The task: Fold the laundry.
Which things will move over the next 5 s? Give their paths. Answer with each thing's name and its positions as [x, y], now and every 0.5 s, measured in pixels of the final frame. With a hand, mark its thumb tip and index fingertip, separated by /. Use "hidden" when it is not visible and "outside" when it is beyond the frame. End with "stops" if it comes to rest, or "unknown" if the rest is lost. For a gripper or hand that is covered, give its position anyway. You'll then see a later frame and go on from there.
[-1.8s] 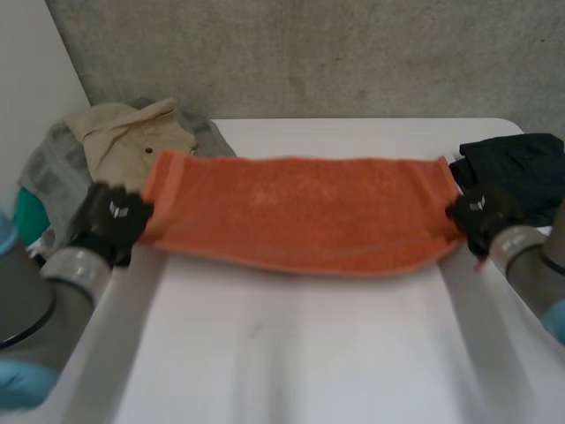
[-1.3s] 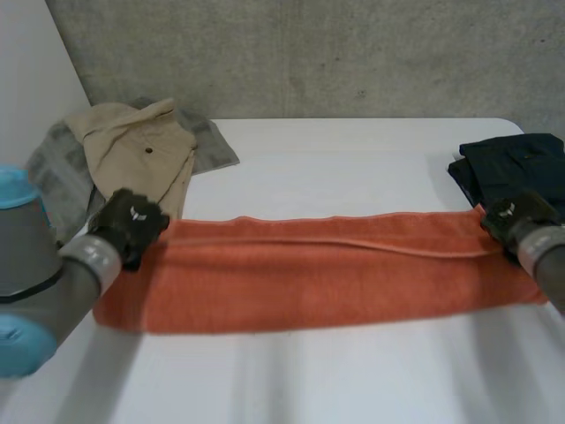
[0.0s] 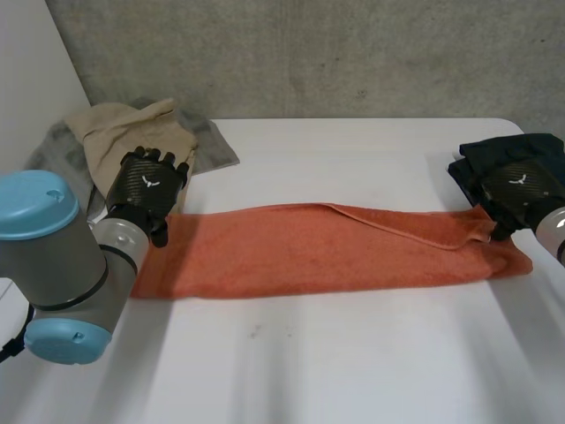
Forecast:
orange towel: [316, 251] [312, 251] [321, 230] [335, 171] [321, 215] [340, 184] [358, 153] [372, 154] [358, 199] [261, 168] [293, 112]
left robot hand: [160, 243]/[184, 166] [155, 236]/[177, 162] [172, 217]/[189, 155] [180, 206]/[191, 186] [122, 173]/[134, 150] [143, 173]/[154, 124] [164, 172]/[173, 99] [198, 184]/[208, 128] [143, 158]/[146, 141] [76, 120]/[83, 99] [117, 54]/[125, 35]
right robot hand: [494, 237]/[482, 210] [474, 234]/[457, 213] [461, 201]/[439, 177] outside [522, 155]/[510, 131] [493, 117]/[481, 91] [465, 80]/[452, 50] [452, 11]/[441, 0] outside [547, 106]/[530, 78] [494, 44]/[485, 25]

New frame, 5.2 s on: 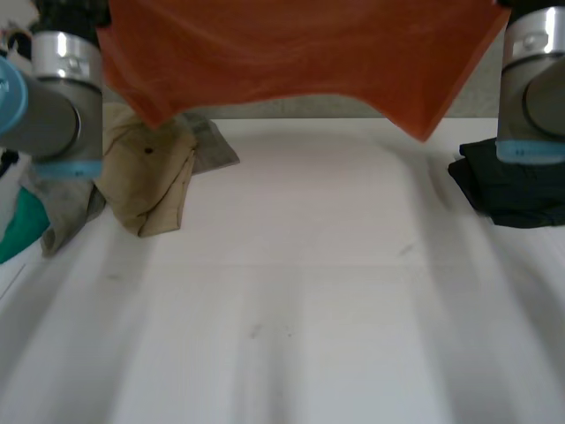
orange towel: [300, 40] [298, 201] [297, 211] [295, 221] [293, 231] [293, 231] [293, 231] [293, 232] [300, 219] [301, 230] [303, 241]
left robot hand: [102, 18]/[108, 3] [162, 235]/[172, 218] [152, 257]/[164, 234] [143, 280]/[156, 251] [134, 302]/[148, 267] [132, 276]/[145, 245] [140, 311]/[169, 251] [138, 299]/[158, 248] [124, 254]/[133, 236] [131, 242]/[145, 208] [139, 231]/[157, 180]
right robot hand: [507, 4]/[499, 0] [466, 230]/[451, 209] [480, 239]/[466, 218] [493, 247]/[481, 227] [507, 256]/[496, 236] [504, 263]/[492, 241] [504, 266]/[492, 243] [502, 271]/[489, 247] [501, 274]/[486, 248] [490, 247]/[476, 214] [480, 220]/[466, 179]

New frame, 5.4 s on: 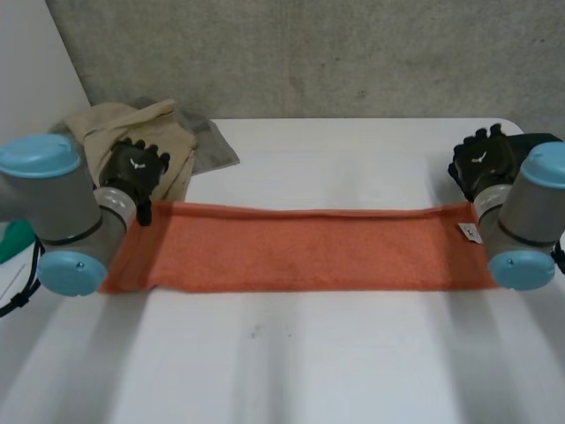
orange towel: [304, 250] [336, 254] [383, 262] [324, 260] [307, 260] [306, 261] [305, 262] [314, 261] [313, 266] [309, 274] [304, 272]
left robot hand: [145, 222]/[166, 157] [136, 223]/[159, 151] [140, 246]/[163, 169] [148, 242]/[171, 162] [243, 255]/[278, 176] [257, 254]/[281, 186] [241, 243]/[264, 170] [201, 244]/[221, 164] [230, 272]/[247, 195] [279, 306]/[292, 234] [291, 279]/[322, 202]
right robot hand: [472, 199]/[457, 152] outside outside [238, 290]/[217, 276] [351, 305]/[318, 241] [389, 309]/[360, 243] [400, 300]/[377, 260] [296, 289]/[280, 267] [303, 297]/[284, 255] [344, 309]/[320, 239] [335, 307]/[311, 246]

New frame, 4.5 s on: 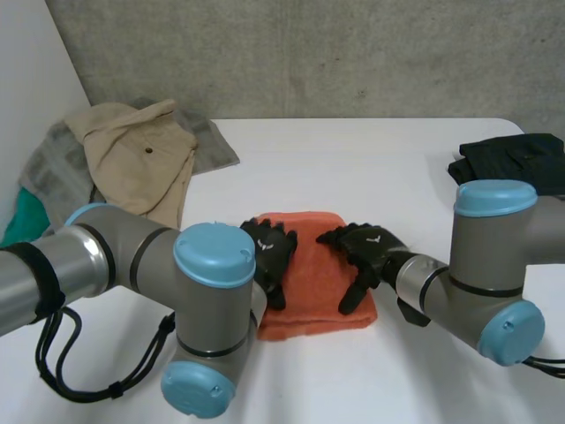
orange towel: [309, 274] [304, 272] [299, 270] [360, 201] [466, 87] [532, 157] stops
left robot hand: [279, 306]/[292, 234] [291, 279]/[322, 202] [303, 253]/[351, 171] [304, 229]/[359, 142] [298, 206]/[351, 115] [305, 225]/[360, 139] [285, 184]/[328, 89] [258, 157]/[291, 60] [206, 187]/[234, 113] [153, 217]/[176, 167] [128, 234]/[148, 197]
right robot hand: [344, 309]/[320, 239] [335, 307]/[311, 246] [326, 306]/[302, 252] [385, 228]/[368, 186] [491, 99]/[484, 71] [563, 179]/[551, 156] outside outside outside [436, 269]/[394, 193] [434, 273]/[393, 197]

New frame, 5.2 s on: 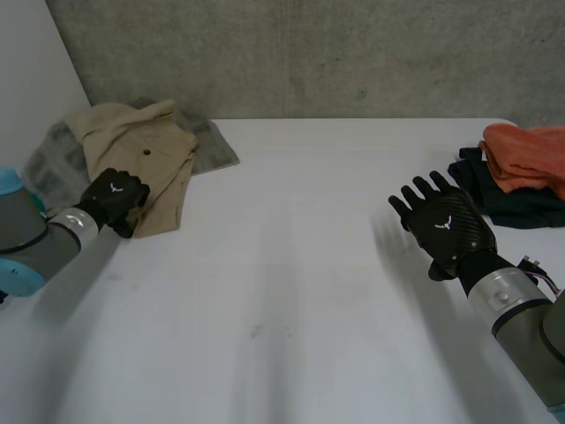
tan shorts: [139, 162] [139, 158] [143, 160] [146, 163] [148, 164] [148, 164] [148, 161] [150, 166] [153, 174] [160, 173] [168, 172]
left robot hand: [128, 233]/[144, 200] [136, 213]/[148, 179] [141, 219]/[157, 175] [145, 225]/[165, 171] [137, 245]/[163, 198] [140, 237]/[160, 199] [146, 211]/[164, 179] [159, 212]/[178, 172] [173, 219]/[193, 168] [237, 221]/[259, 179] [301, 223]/[325, 191]
right robot hand: [433, 275]/[392, 200] [433, 278]/[391, 203] [450, 270]/[412, 194] [467, 263]/[434, 185] [475, 262]/[444, 184] [473, 269]/[441, 192] [475, 267]/[444, 190] [488, 256]/[462, 183] [504, 244]/[484, 176] [503, 250]/[481, 178] [501, 256]/[478, 181]

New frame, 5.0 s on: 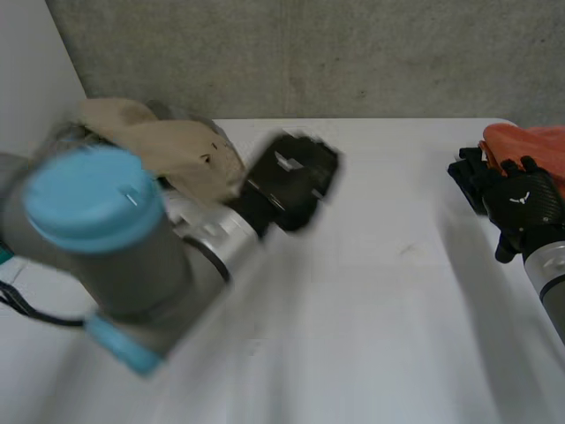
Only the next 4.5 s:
tan shorts: [168, 172] [159, 179] [159, 177] [172, 177] [246, 227] [320, 276] [307, 279] [307, 284] [300, 253] [316, 174]
left robot hand: [301, 223]/[325, 191] [247, 254]/[282, 183] [139, 258]/[170, 215] [159, 221]/[183, 176] [207, 223]/[235, 148] [255, 226]/[286, 120] [324, 263]/[360, 166] [340, 268]/[373, 207] [196, 232]/[212, 205] [204, 159]/[224, 112]
right robot hand: [501, 256]/[478, 181] [498, 256]/[477, 179] [493, 265]/[472, 194] [492, 271]/[467, 199] [493, 272]/[461, 198] [493, 274]/[455, 198] [415, 333]/[402, 254] [409, 288]/[401, 243] [459, 201]/[437, 174] [433, 154]/[412, 120]

